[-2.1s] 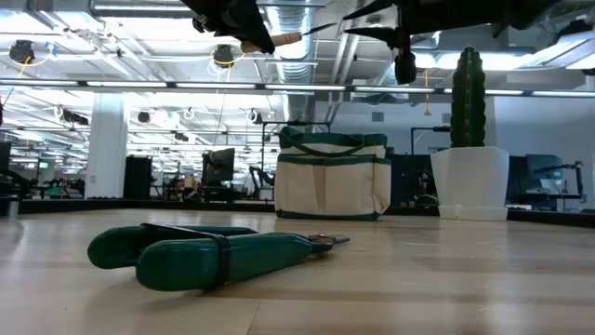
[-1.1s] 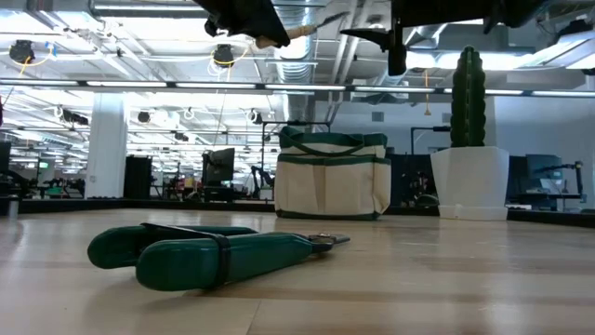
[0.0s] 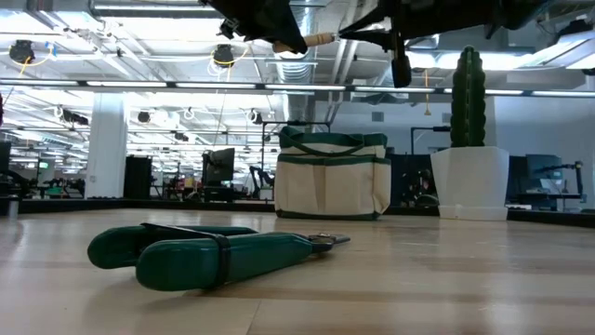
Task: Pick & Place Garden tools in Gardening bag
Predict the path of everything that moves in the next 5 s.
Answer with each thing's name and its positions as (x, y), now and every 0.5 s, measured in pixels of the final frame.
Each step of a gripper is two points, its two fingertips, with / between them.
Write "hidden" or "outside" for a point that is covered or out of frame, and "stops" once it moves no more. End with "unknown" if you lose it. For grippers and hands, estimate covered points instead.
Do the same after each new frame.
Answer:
wooden-handled trowel: (323, 38) (324, 40) (331, 46) (362, 69) (393, 91) (414, 110) (398, 119) (395, 141) (385, 148) stops
robot's left gripper: (299, 48)/(303, 47) (302, 34)/(309, 29) outside outside outside outside outside outside outside stops
robot's right gripper: (339, 29)/(339, 31) (339, 28)/(339, 28) (345, 38)/(345, 38) (390, 65)/(390, 65) (420, 80)/(420, 80) (415, 87)/(415, 87) (399, 96)/(399, 96) (390, 128)/(390, 128) (378, 142)/(378, 142) (376, 135)/(376, 135) (369, 136)/(377, 139)

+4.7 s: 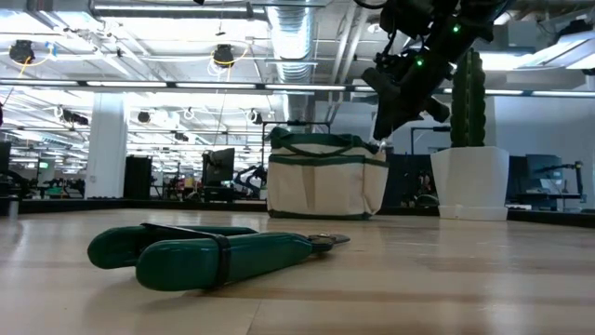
wooden-handled trowel: (382, 150) (381, 150) (381, 150) (381, 150) (381, 150) (381, 150) (377, 150) (370, 149) stops
robot's left gripper: outside outside outside outside (261, 2)/outside stops
robot's right gripper: (374, 137)/(375, 137) (366, 132)/(379, 137) (369, 87)/(380, 93) (402, 104)/(402, 104) (411, 113)/(411, 113) (410, 128)/(410, 128) (382, 131)/(382, 131) (365, 122)/(365, 122) (371, 104)/(371, 104) (364, 110)/(364, 110) (353, 127)/(353, 127)

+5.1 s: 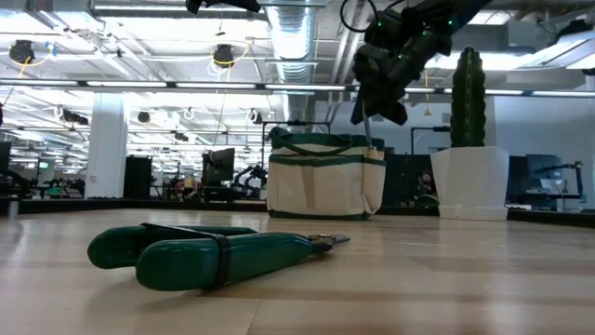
robot's left gripper: (259, 6)/outside (259, 6)/outside (259, 6)/outside (259, 6)/outside (259, 6)/outside (259, 6)/outside (259, 7)/outside (259, 11)/(265, 1) (265, 0)/outside outside outside
robot's right gripper: (351, 122)/(351, 122) (371, 127)/(371, 127) (359, 120)/(359, 120) (374, 124)/(374, 124) (356, 128)/(356, 128) (373, 130)/(373, 130) (384, 113)/(384, 113) (391, 7)/(391, 7) (397, 16)/(397, 16) outside outside

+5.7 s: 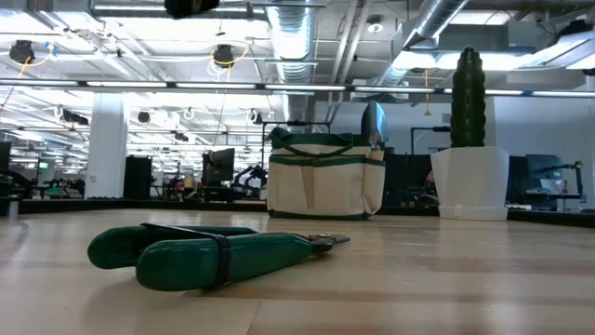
green-handled pruning shears: (218, 255) (218, 255) (218, 255) (218, 255) (218, 255) (220, 255) (223, 244) (226, 224) (235, 169) (250, 33) hidden
robot's left gripper: outside (207, 128)/(207, 128) (225, 149)/(233, 142) (191, 208)/(218, 188) (186, 231)/(216, 209) (196, 271)/(230, 248) (210, 263)/(214, 260) (224, 247)/(226, 246) (242, 201)/(243, 200) (251, 44)/(251, 43) outside

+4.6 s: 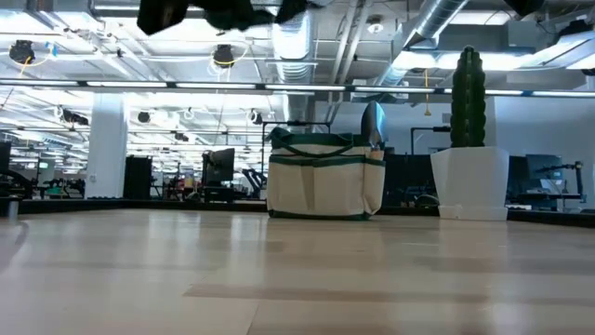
green-handled pruning shears: (253, 6) hidden hidden (248, 2) (241, 12) (237, 19) (239, 21) (254, 32) (264, 31) (267, 32) (270, 29)
robot's left gripper: (251, 25)/(251, 24) outside outside outside (247, 20)/(247, 20) (231, 27)/(231, 27) (231, 29)/(231, 29) (236, 37)/(236, 37) (256, 39)/(257, 39) (255, 39)/(256, 38) (256, 22)/(264, 18)
robot's right gripper: outside outside outside outside outside outside outside outside/(272, 13) outside/(273, 17) (273, 15)/(274, 17) (274, 9)/(274, 11)

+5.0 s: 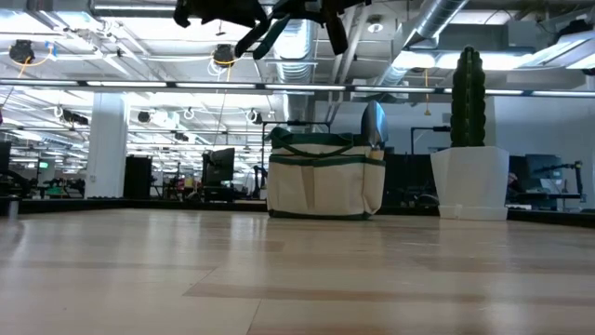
green-handled pruning shears: (270, 29) (297, 54) (318, 81) (325, 102) (326, 117) (328, 121) (330, 118) (332, 116) (332, 118) (332, 121) (332, 124)
robot's left gripper: (256, 22)/(264, 18) outside outside outside outside outside stops
robot's right gripper: (274, 9)/(274, 11) (292, 33)/(293, 35) (305, 56)/(305, 57) (313, 76)/(313, 77) (308, 105)/(308, 106) (307, 92)/(307, 93) (319, 101)/(319, 101) (317, 102)/(316, 102) (317, 103)/(317, 104) (318, 94)/(317, 95) (316, 110)/(316, 110)

